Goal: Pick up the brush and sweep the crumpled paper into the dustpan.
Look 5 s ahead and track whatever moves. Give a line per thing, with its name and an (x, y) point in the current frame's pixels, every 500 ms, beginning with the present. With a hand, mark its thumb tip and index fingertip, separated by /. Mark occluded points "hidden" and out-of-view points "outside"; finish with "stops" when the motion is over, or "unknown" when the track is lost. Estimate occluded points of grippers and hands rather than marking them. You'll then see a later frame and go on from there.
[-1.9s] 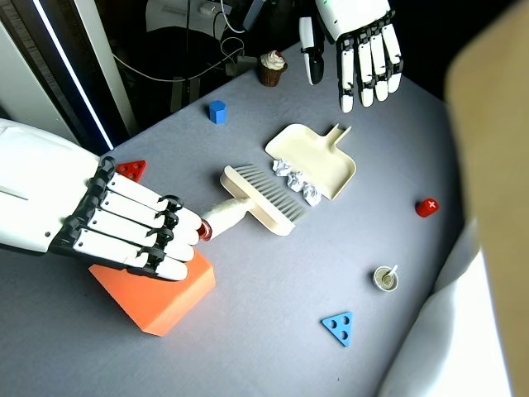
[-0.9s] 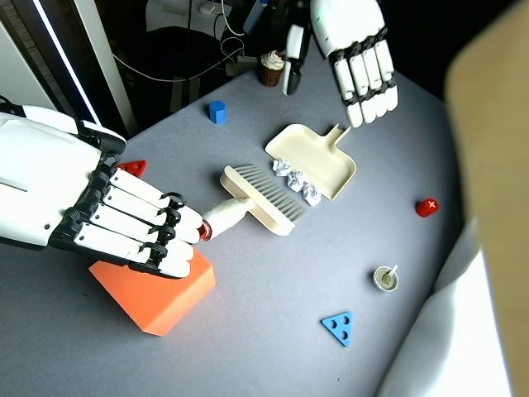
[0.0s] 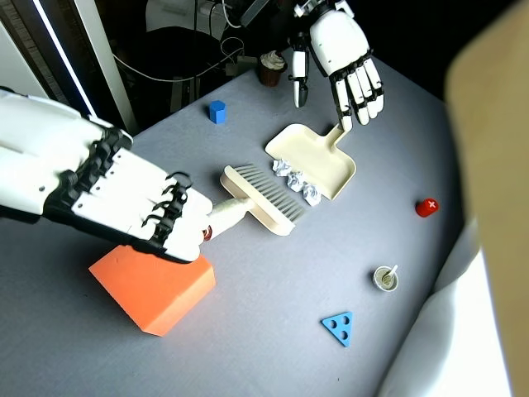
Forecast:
cream dustpan: (312, 160) (312, 160) (312, 160) (312, 160) (312, 160) (307, 158) (303, 156) (315, 158) (316, 161) (314, 164) (312, 166)
left robot hand: (136, 178)/(212, 206) (139, 178)/(216, 202) (139, 176)/(217, 196) (139, 175)/(217, 194) (136, 174)/(216, 189) (131, 169)/(220, 171) (126, 165)/(222, 157) (107, 191)/(205, 183) (113, 192)/(210, 175) (140, 185)/(229, 172) (160, 186)/(240, 178)
right robot hand: (300, 106)/(347, 130) (303, 112)/(345, 134) (305, 122)/(345, 144) (311, 126)/(348, 148) (320, 130)/(343, 147) (322, 130)/(339, 144) (322, 130)/(336, 142) (337, 129)/(352, 141) (338, 131)/(354, 144) (335, 135)/(351, 147) (332, 136)/(349, 148)

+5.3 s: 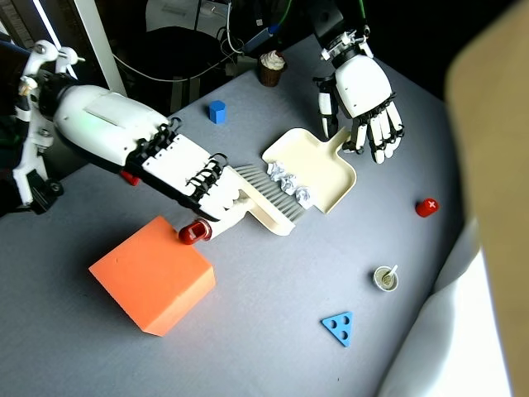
cream brush with red-tipped handle: (247, 203) (247, 203) (247, 203) (247, 204) (248, 205) (241, 203) (233, 196) (239, 187) (254, 185) (262, 195) (273, 191)
orange box: (153, 276) (153, 276) (153, 276) (153, 276) (154, 277) (156, 282) (157, 290) stops
left robot hand: (169, 189)/(243, 184) (186, 198)/(262, 194) (203, 208)/(281, 204) (211, 216)/(290, 214) (214, 217)/(286, 216) (214, 225)/(265, 217) (214, 234)/(256, 213) (225, 229)/(260, 208) (241, 233)/(266, 212) (246, 239)/(266, 218) (261, 230)/(279, 210)

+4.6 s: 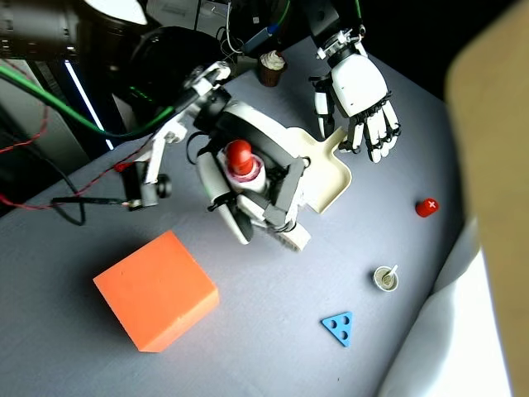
cream brush with red-tipped handle: (262, 198) (278, 186) (298, 163) (310, 139) (285, 184) (293, 162) (297, 144) (277, 160) (252, 173) (215, 193) (194, 199)
crumpled paper ball: hidden hidden hidden (283, 159) hidden hidden hidden hidden (290, 146) (287, 148) (286, 151)
crumpled paper ball: hidden hidden hidden (317, 185) hidden hidden hidden (316, 167) (317, 170) (318, 171) (319, 175)
left robot hand: (246, 241)/(264, 219) (268, 225)/(285, 204) (294, 203)/(307, 180) (308, 177)/(319, 155) (273, 222)/(290, 202) (285, 196)/(298, 176) (294, 174)/(303, 154) (274, 194)/(285, 172) (246, 214)/(263, 191) (207, 233)/(230, 211) (176, 226)/(216, 209)
right robot hand: (327, 137)/(343, 149) (327, 137)/(343, 148) (326, 137)/(342, 149) (326, 137)/(342, 150) (324, 139)/(341, 151) (324, 139)/(341, 151) (325, 139)/(340, 151) (324, 139)/(340, 151) (325, 139)/(341, 151) (326, 138)/(343, 152) (326, 133)/(364, 156)

